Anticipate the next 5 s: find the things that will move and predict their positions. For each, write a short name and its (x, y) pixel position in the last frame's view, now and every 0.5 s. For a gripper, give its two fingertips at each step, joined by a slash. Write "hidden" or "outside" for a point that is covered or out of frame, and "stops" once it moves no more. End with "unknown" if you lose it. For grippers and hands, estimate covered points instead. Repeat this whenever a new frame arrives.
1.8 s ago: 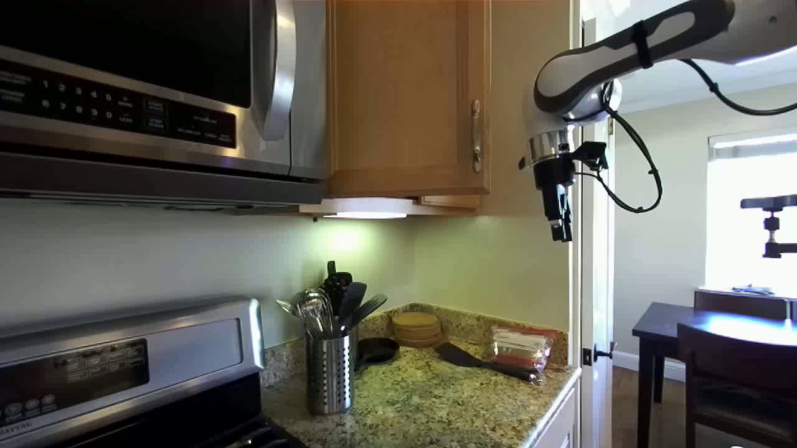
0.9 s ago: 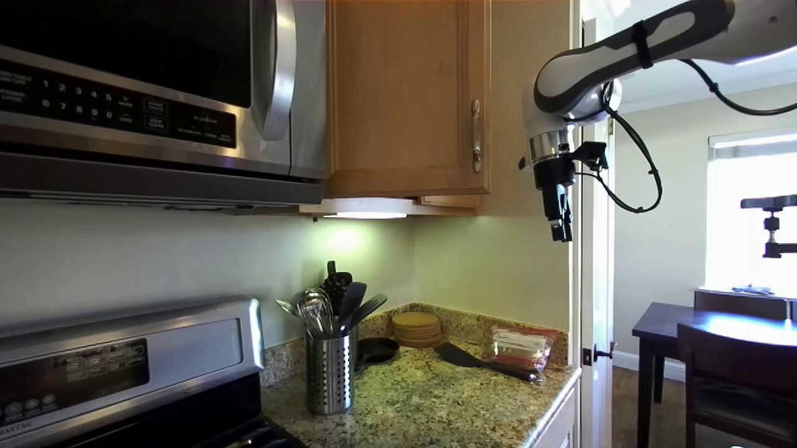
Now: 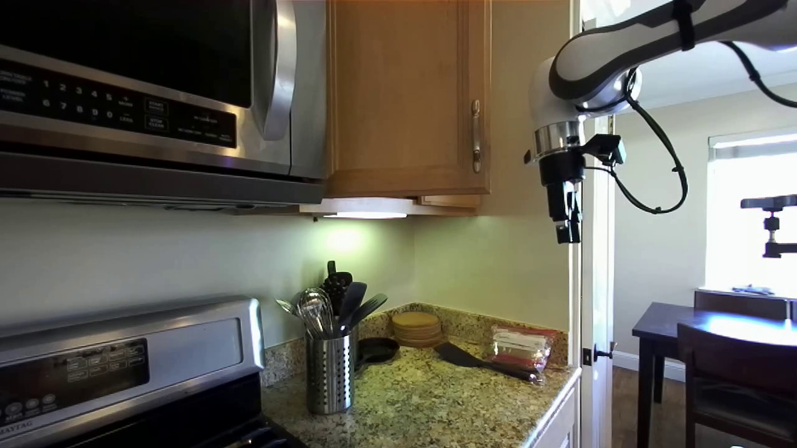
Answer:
gripper: (574, 242)/(565, 243) (570, 221)/(560, 216) (546, 202)/(528, 195) (523, 181)/(498, 169) (507, 166)/(480, 151) (501, 156)/(473, 143) (508, 156)/(479, 151) (516, 161)/(488, 161) (520, 177)/(500, 180) (501, 175)/(487, 176) (468, 174)/(464, 174)

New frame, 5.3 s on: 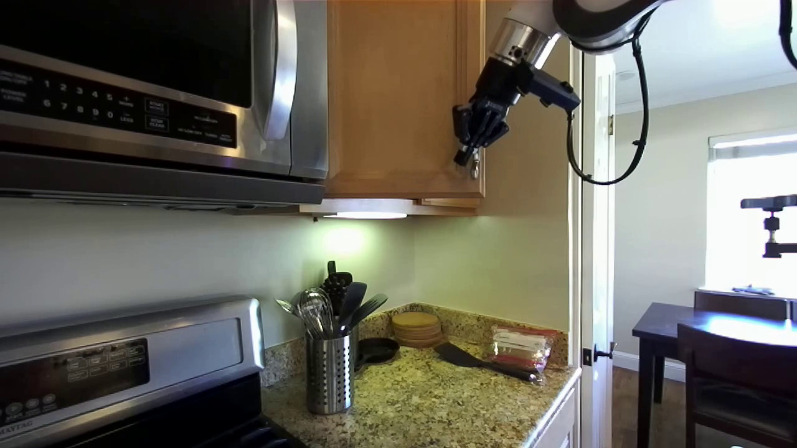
gripper: (460, 163)/(459, 162) (456, 150)/(454, 150) (460, 146)/(458, 146) (465, 144)/(463, 144) (465, 144)/(464, 144) (469, 148)/(468, 148) (489, 161)/(483, 162) (490, 154)/(465, 156) (487, 139)/(450, 140) (487, 138)/(448, 137) (485, 137)/(446, 134)

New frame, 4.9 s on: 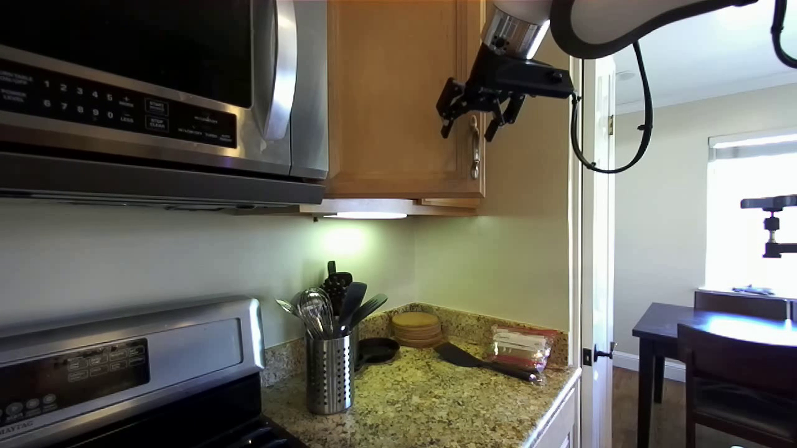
wooden cabinet door: (406, 98) (406, 98) (406, 98) (406, 98) (406, 98) (399, 99) (393, 99) (386, 100) (384, 100) stops
gripper: (485, 137)/(446, 134) (486, 140)/(447, 138) (491, 148)/(451, 147) (490, 149)/(450, 148) (484, 147)/(444, 145) (472, 151)/(434, 149) (463, 159)/(428, 157) (447, 153)/(413, 151) (449, 144)/(416, 145) (456, 149)/(423, 153) (473, 154)/(445, 158)

